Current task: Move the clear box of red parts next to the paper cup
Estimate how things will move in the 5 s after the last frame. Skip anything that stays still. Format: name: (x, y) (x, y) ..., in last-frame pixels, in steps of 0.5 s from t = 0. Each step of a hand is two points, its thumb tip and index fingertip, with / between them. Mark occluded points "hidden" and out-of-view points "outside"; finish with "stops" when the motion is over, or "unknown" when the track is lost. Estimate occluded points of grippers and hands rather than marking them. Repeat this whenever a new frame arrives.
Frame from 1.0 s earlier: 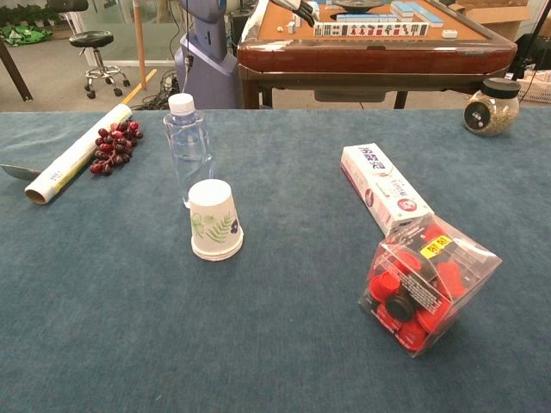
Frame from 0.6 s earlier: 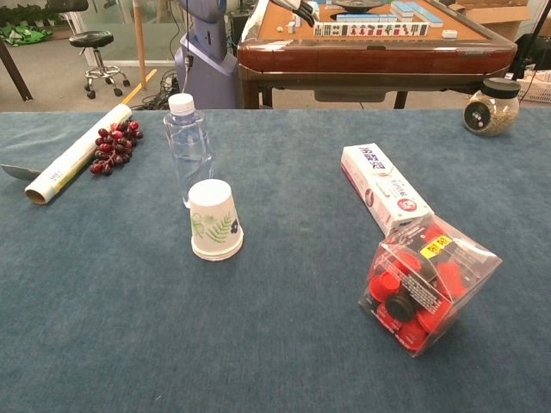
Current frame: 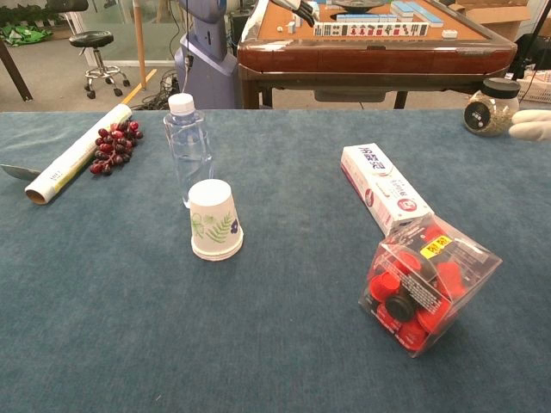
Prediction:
clear box of red parts: (424, 285) (424, 285) (420, 281) (399, 271) (365, 253) (340, 237) (319, 223) (315, 215) stops
five-fingered robot hand: (549, 258)/(510, 131) (498, 293)/(433, 167) (458, 303)/(387, 189) (434, 294)/(364, 187) (392, 282)/(328, 178) (366, 261)/(310, 158) (353, 235)/(302, 136) (348, 219)/(301, 125) (352, 210)/(309, 115) (372, 228)/(326, 125) (350, 251)/(292, 148)

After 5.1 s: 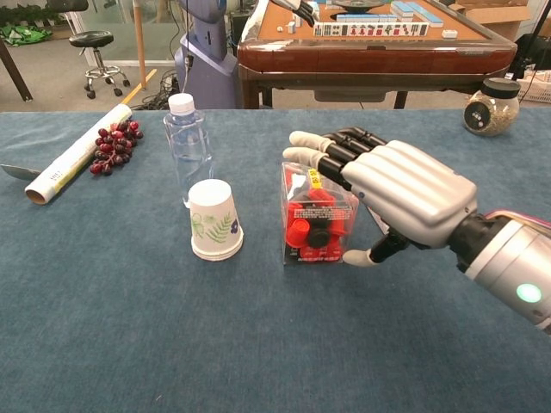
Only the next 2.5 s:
clear box of red parts: (318, 212) (316, 210) (311, 196) stops
five-fingered robot hand: (343, 256)/(283, 153) (317, 241)/(259, 145) (315, 225)/(261, 136) (344, 225)/(283, 127) outside outside

